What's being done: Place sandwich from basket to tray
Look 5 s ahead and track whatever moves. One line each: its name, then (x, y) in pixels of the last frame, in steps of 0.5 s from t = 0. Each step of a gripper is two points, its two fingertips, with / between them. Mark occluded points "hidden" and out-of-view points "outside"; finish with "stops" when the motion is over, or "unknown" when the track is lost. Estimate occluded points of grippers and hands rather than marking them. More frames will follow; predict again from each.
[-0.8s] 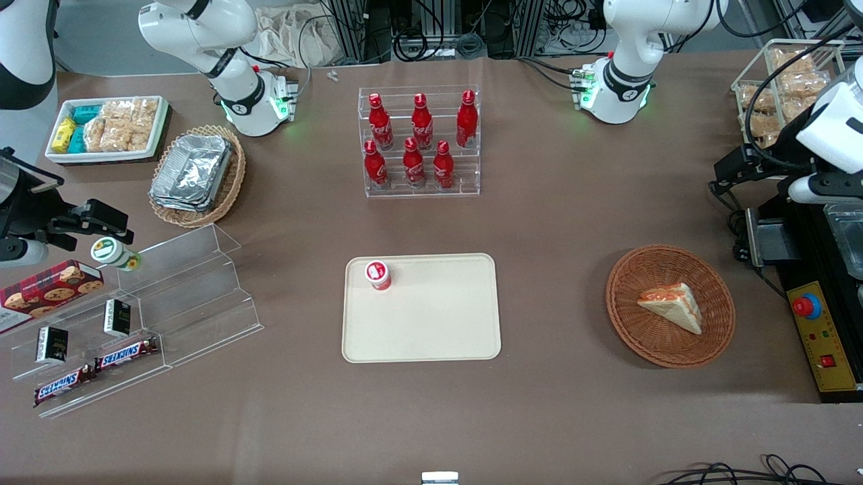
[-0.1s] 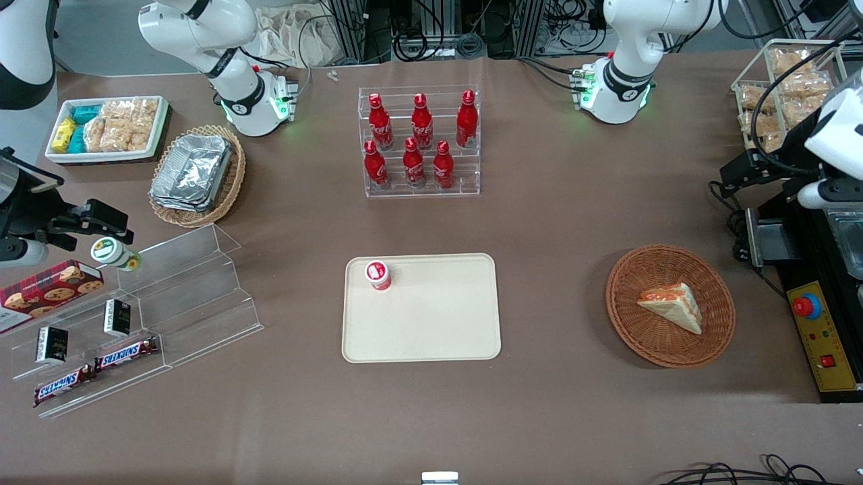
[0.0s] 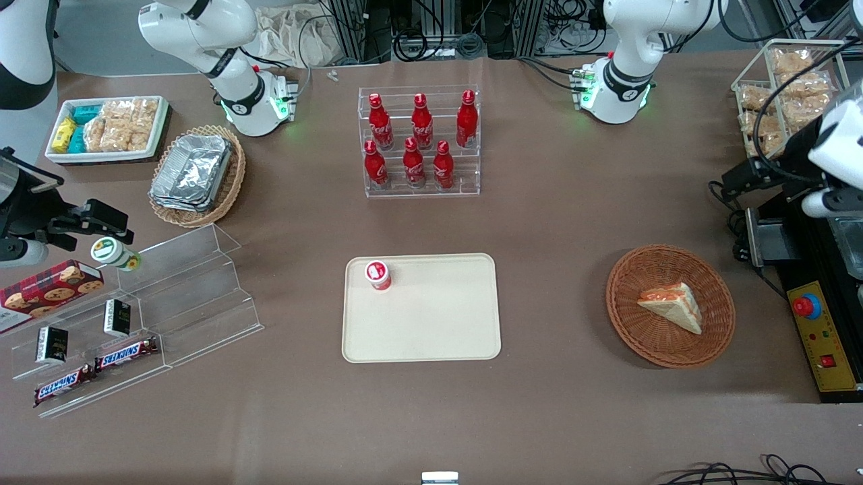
triangular sandwich: (674, 306) (674, 306) (674, 306) (674, 306) (678, 302) (686, 292) (608, 279) (519, 295) (492, 306) (480, 312) (472, 317)
gripper: (724, 200)/(778, 196) (712, 257)/(749, 230) (690, 302)/(710, 269) (672, 314)/(688, 282) (672, 312)/(678, 298) (689, 288)/(694, 281) (608, 270)/(617, 266) (507, 275)/(516, 274) (470, 292)/(479, 293) (462, 305)/(484, 306) (474, 290)/(518, 293)

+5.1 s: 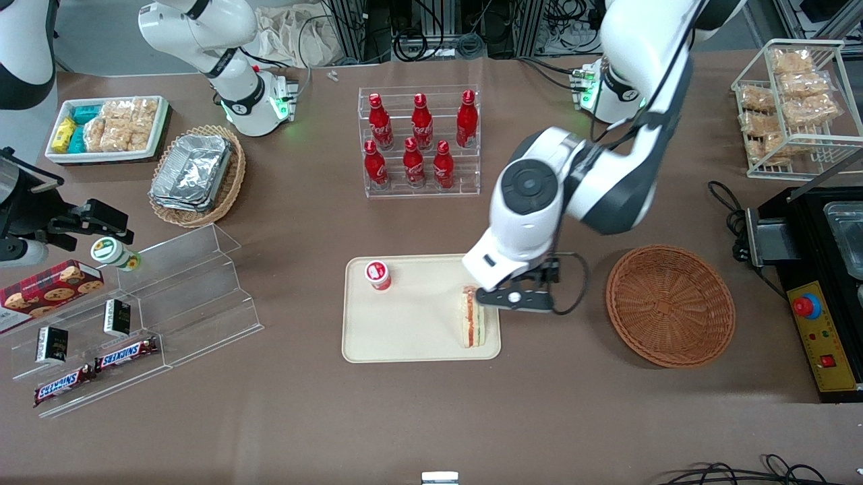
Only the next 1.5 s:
gripper: (490, 283)/(535, 286) (604, 254)/(658, 257) (632, 256)/(687, 258) (662, 254)/(717, 254)

